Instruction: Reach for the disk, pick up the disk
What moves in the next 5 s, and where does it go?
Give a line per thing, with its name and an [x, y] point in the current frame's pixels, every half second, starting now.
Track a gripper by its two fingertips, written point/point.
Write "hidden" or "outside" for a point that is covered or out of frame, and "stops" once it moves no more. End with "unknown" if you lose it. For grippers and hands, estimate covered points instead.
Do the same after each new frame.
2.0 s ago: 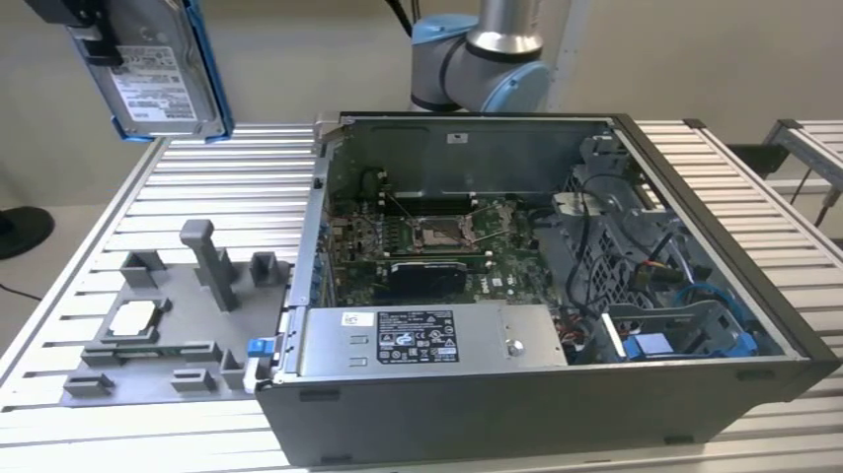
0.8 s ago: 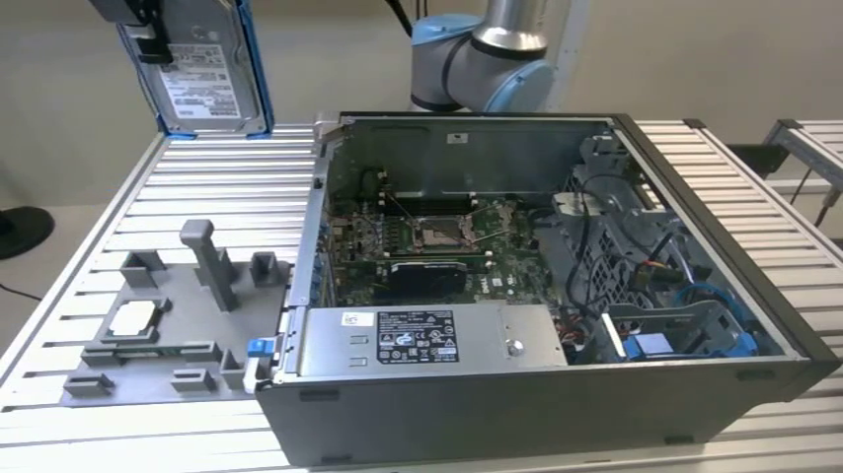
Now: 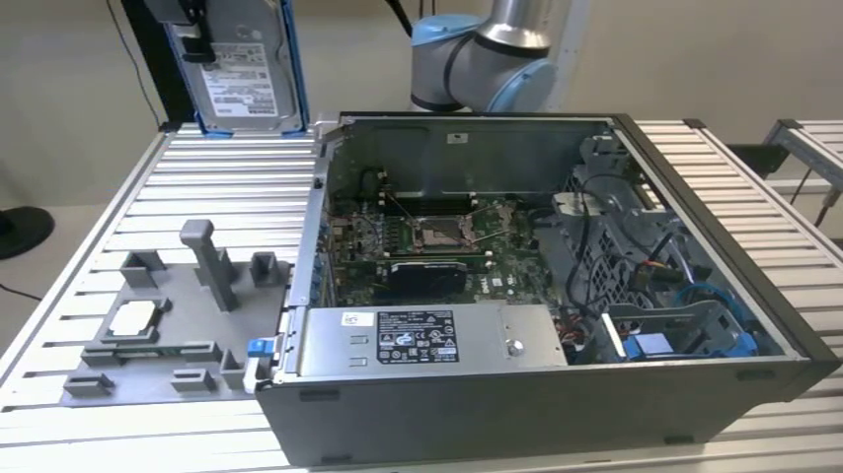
hard disk in blue caddy: [236, 54] [260, 53] [284, 53] [308, 52] [332, 51] [355, 51] [378, 50] [398, 49] [423, 48] [445, 48] [465, 47]
black two-finger gripper: [200, 62]/[208, 55] [225, 61]/[232, 55] [251, 61]/[257, 54] [276, 60]/[281, 53] [301, 59]/[305, 53] [325, 59]/[329, 52] [349, 58]/[352, 51] [370, 58]/[372, 51] [396, 58]/[397, 51] [417, 57]/[417, 50] [438, 56]/[438, 50]

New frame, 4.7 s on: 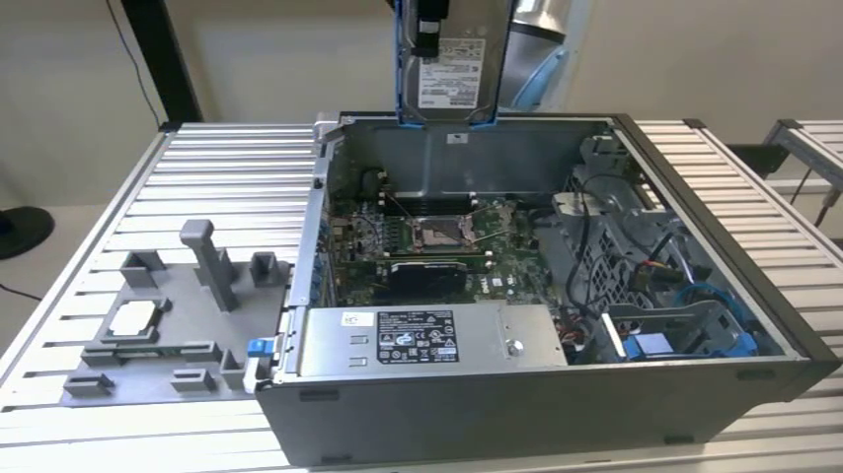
hard disk in blue caddy: [453, 47] [474, 47] [494, 46] [513, 45] [533, 44] [552, 44] [569, 43] [584, 43] [598, 42] [613, 42] [613, 42]
black two-finger gripper: [425, 56]/[425, 50] [447, 56]/[446, 50] [468, 56]/[466, 50] [488, 56]/[486, 49] [509, 55]/[506, 48] [529, 54]/[526, 48] [547, 54]/[543, 47] [562, 54]/[557, 47] [577, 54]/[572, 47] [591, 54]/[586, 47] [591, 54]/[586, 47]

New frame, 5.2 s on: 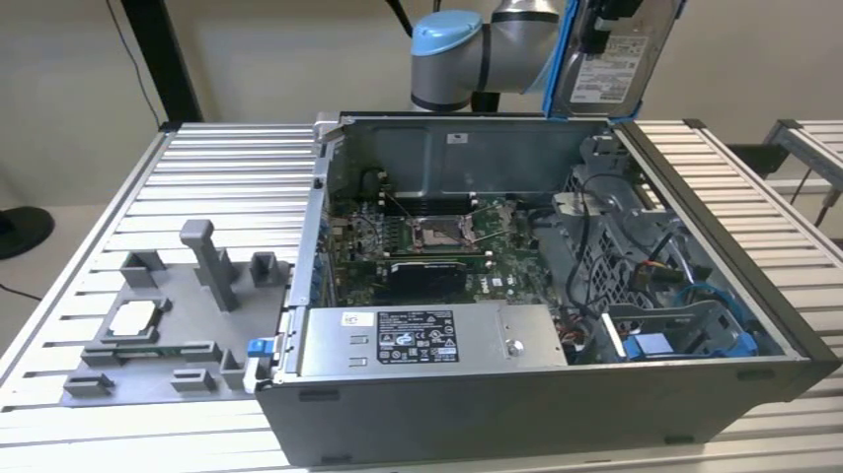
hard disk in blue caddy: [613, 42] [615, 45] [618, 47] [620, 49] [622, 51] [626, 54] [629, 57] [633, 59] [636, 62] [640, 65] [644, 69]
black two-finger gripper: [591, 54]/[586, 47] [594, 56]/[589, 50] [597, 58]/[591, 51] [598, 60]/[592, 53] [600, 62]/[594, 56] [602, 66]/[597, 59] [605, 69]/[600, 62] [608, 73]/[603, 65] [611, 76]/[606, 68] [614, 80]/[609, 72] [618, 84]/[612, 76]

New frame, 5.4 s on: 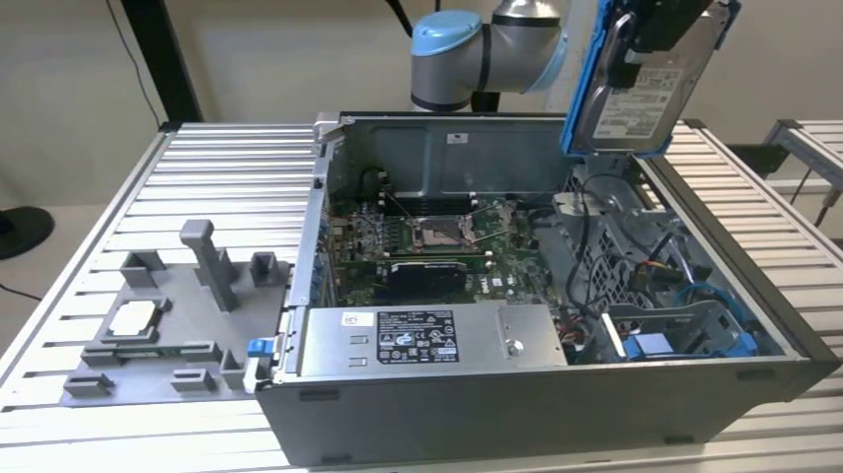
hard disk in blue caddy: [647, 72] [651, 78] [656, 82] [662, 87] [666, 92] [671, 97] [677, 103] [684, 111] [690, 118] [697, 125] [703, 133]
black two-finger gripper: [620, 87]/[614, 79] [624, 91]/[618, 83] [630, 97]/[623, 88] [635, 103]/[629, 94] [640, 109]/[634, 100] [645, 116]/[638, 105] [650, 123]/[644, 112] [656, 130]/[649, 120] [663, 138]/[655, 126] [669, 145]/[661, 133] [675, 153]/[667, 141]

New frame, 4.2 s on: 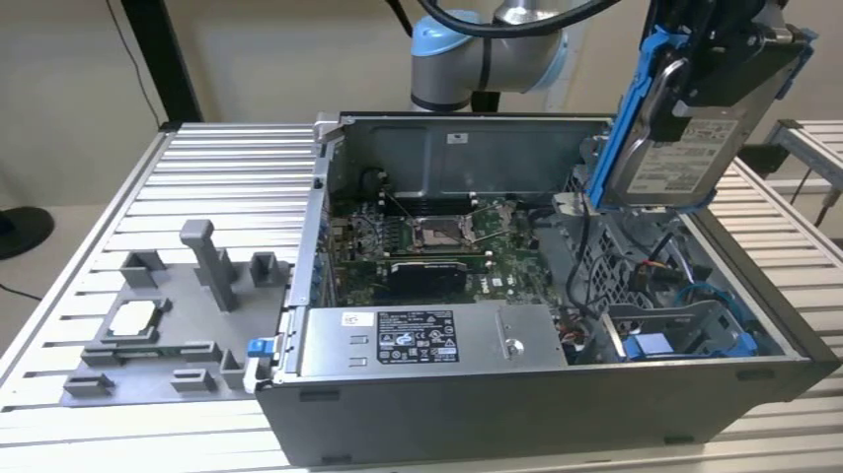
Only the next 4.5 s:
hard disk in blue caddy: [693, 121] [699, 128] [706, 136] [713, 144] [719, 152] [726, 161] [733, 171] [740, 182] [746, 189] [746, 190]
black two-finger gripper: [665, 141]/[657, 129] [671, 149]/[663, 136] [677, 157]/[670, 144] [684, 165]/[676, 152] [691, 175]/[683, 161] [699, 185]/[690, 171] [706, 196]/[697, 181] [714, 208]/[705, 191] [721, 217]/[711, 200] [721, 218]/[711, 201]

